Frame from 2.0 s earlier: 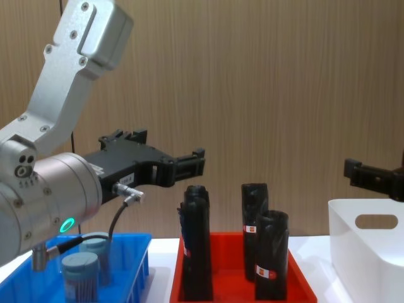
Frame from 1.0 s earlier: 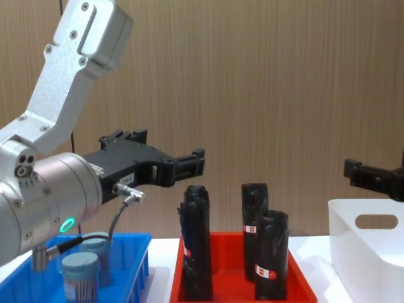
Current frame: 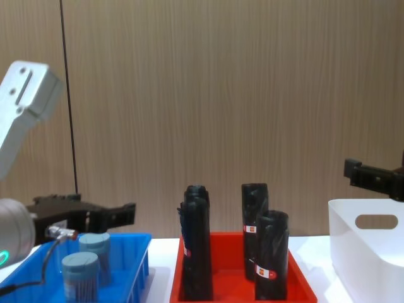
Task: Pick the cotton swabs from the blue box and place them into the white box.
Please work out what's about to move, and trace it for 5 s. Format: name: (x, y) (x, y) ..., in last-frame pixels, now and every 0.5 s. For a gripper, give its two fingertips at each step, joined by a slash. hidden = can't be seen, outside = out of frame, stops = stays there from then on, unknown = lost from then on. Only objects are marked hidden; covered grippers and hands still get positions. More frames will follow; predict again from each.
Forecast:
cotton swab jar with blue lid: (81, 282) (81, 282) (81, 282) (81, 282) (81, 282) (82, 282) (84, 279) (88, 261) (106, 233) (133, 214) (169, 205)
left gripper: (75, 199)/(131, 210) (49, 230)/(104, 236) (39, 254)/(91, 259) (40, 261)/(89, 266) (49, 264)/(96, 269) (57, 267)/(104, 271) (66, 265)/(105, 269) (70, 249)/(104, 252) (88, 219)/(123, 225) (116, 199)/(149, 207) (153, 188)/(183, 198)

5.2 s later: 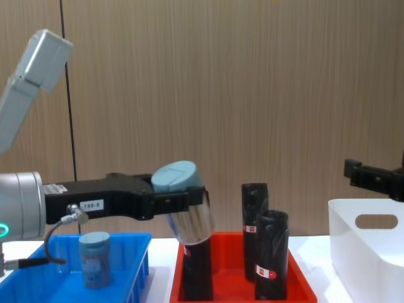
cotton swab jar with blue lid: (184, 202) (213, 201) (223, 204) (226, 206) stops
left gripper: (169, 184)/(197, 195) (199, 179)/(222, 194) (207, 180)/(230, 197) (210, 181)/(233, 199) stops
right gripper: (352, 168)/(403, 158) (352, 168)/(403, 158) (350, 169)/(403, 159) (339, 181)/(393, 168) (321, 202)/(368, 184) (298, 225)/(338, 201) (275, 245)/(309, 215) (252, 247)/(287, 213) (231, 246)/(267, 210) (215, 245)/(251, 207) (204, 248)/(240, 207)

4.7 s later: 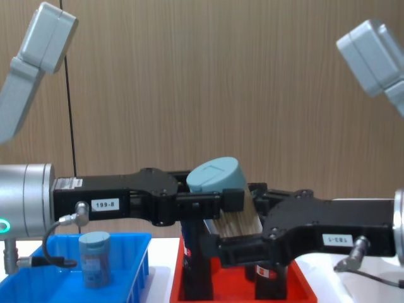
cotton swab jar with blue lid: (227, 206) (227, 206) (223, 208) (223, 202) (226, 200) (240, 207) (268, 213) (313, 198) (363, 190) (397, 204) hidden
right gripper: (210, 245)/(246, 206) (200, 251)/(236, 208) (206, 240)/(232, 211) (206, 233)/(233, 205) (210, 232)/(238, 204) (224, 237)/(252, 209) (252, 240)/(281, 213) (297, 222)/(328, 201) (345, 207)/(378, 194) (384, 219)/(400, 207) (395, 227)/(403, 215)

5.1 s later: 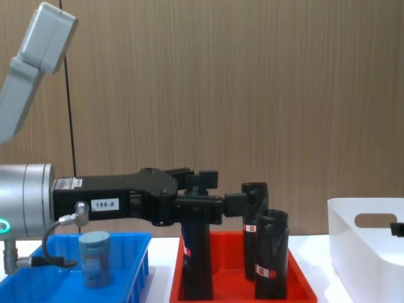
left gripper: (209, 179)/(236, 205) (208, 179)/(239, 205) (201, 176)/(241, 201) (191, 170)/(237, 194) (177, 160)/(228, 183) (159, 149)/(214, 169) (145, 139)/(203, 158) (141, 136)/(199, 155) stops
right gripper: (396, 229)/(403, 217) (389, 226)/(403, 213) (371, 213)/(403, 201) (358, 192)/(403, 181) (352, 172)/(403, 162) (352, 168)/(403, 158) (352, 168)/(403, 158) (348, 172)/(401, 162) (338, 183)/(393, 170) (318, 205)/(368, 188) (297, 223)/(344, 204)

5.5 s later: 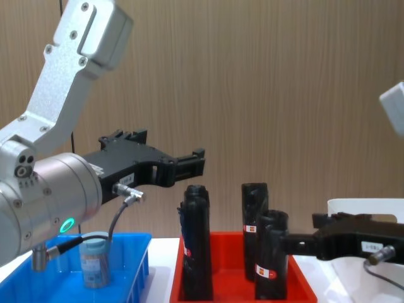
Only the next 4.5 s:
black garbage bag roll: (271, 265) (271, 265) (271, 265) (274, 260) (276, 239) (306, 167) (359, 129) (389, 152) (403, 184) hidden
right gripper: (277, 240)/(319, 220) (262, 248)/(303, 229) (256, 250)/(291, 232) (261, 240)/(288, 227) (265, 214)/(291, 204) (299, 142)/(325, 134) (352, 104)/(379, 98) (379, 129)/(403, 123) (389, 163)/(403, 156) (384, 170)/(403, 163)

